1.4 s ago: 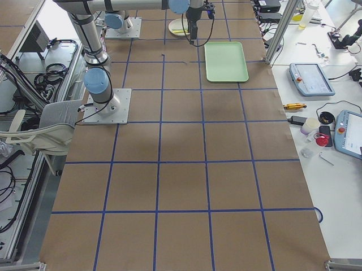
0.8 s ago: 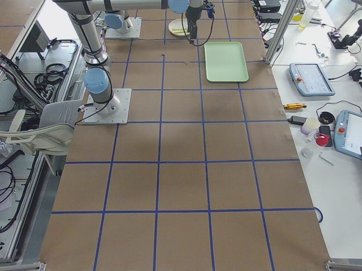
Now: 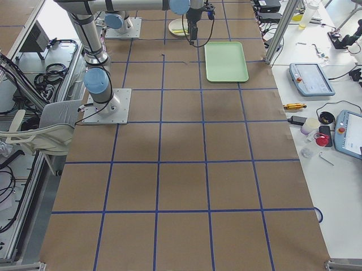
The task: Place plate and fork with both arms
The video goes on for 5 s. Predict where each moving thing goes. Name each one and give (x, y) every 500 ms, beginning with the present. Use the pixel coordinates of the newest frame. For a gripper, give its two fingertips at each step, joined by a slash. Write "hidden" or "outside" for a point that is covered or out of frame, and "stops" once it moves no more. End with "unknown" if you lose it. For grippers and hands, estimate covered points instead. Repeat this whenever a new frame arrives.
robot's left gripper: outside/(189, 3) outside/(190, 1) outside/(189, 0) outside/(189, 2) outside/(189, 2) outside/(188, 1) outside/(188, 1) outside/(183, 6) (177, 9)/(179, 13) (176, 14)/(178, 18) (176, 18)/(177, 20)
robot's right gripper: (189, 34)/(191, 45) (190, 34)/(191, 45) (189, 34)/(191, 45) (189, 35)/(190, 46) (188, 35)/(190, 46) (188, 36)/(190, 47) (189, 38)/(190, 49) (189, 39)/(190, 50) stops

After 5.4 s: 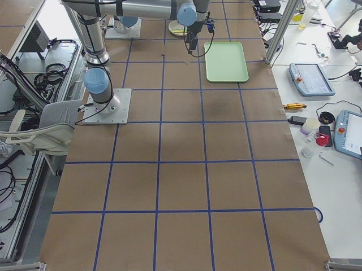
white round plate: (180, 27) (183, 27) (194, 31) (205, 35) (215, 39) (220, 48) (223, 57) (222, 59) stops
yellow plastic fork: (180, 31) (183, 31) (194, 35) (205, 39) (215, 44) (220, 53) (223, 62) stops
pale green spoon: (180, 28) (183, 28) (193, 32) (204, 36) (214, 41) (219, 50) (222, 59) stops
robot's left gripper: (177, 18)/(177, 19) (180, 16)/(180, 16) (184, 13)/(184, 14) (198, 15)/(198, 15) (210, 30)/(211, 30) (218, 42)/(218, 42) (219, 49)/(219, 49) (218, 50)/(219, 50) (221, 44)/(223, 46) (211, 20)/(212, 27) outside/(194, 3)
robot's right gripper: (187, 43)/(189, 54) (187, 43)/(189, 54) (187, 43)/(189, 54) (188, 42)/(190, 53) (188, 45)/(190, 55) (188, 45)/(190, 56) (188, 45)/(190, 56) (188, 45)/(190, 56) (191, 44)/(193, 54) (198, 44)/(200, 55) (207, 45)/(208, 56)

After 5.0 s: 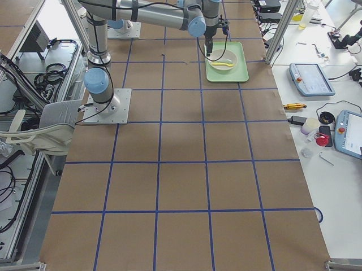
robot's left gripper: outside/(194, 4) outside/(189, 2) outside/(188, 6) stops
robot's right gripper: (207, 45)/(208, 56) (217, 50)/(217, 60) (222, 54)/(222, 61) (222, 58)/(222, 64) (222, 60)/(221, 66) (221, 61)/(220, 67) (221, 62)/(220, 67) (220, 62)/(220, 67) (220, 63)/(220, 64) (223, 58)/(223, 59) (223, 64)/(224, 65)

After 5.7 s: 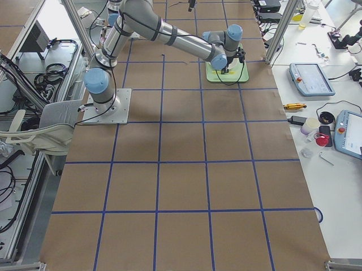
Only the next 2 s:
robot's right gripper: (221, 72)/(222, 73) (222, 74)/(222, 75) (220, 64)/(222, 74) (209, 50)/(212, 62) (197, 38)/(198, 49)

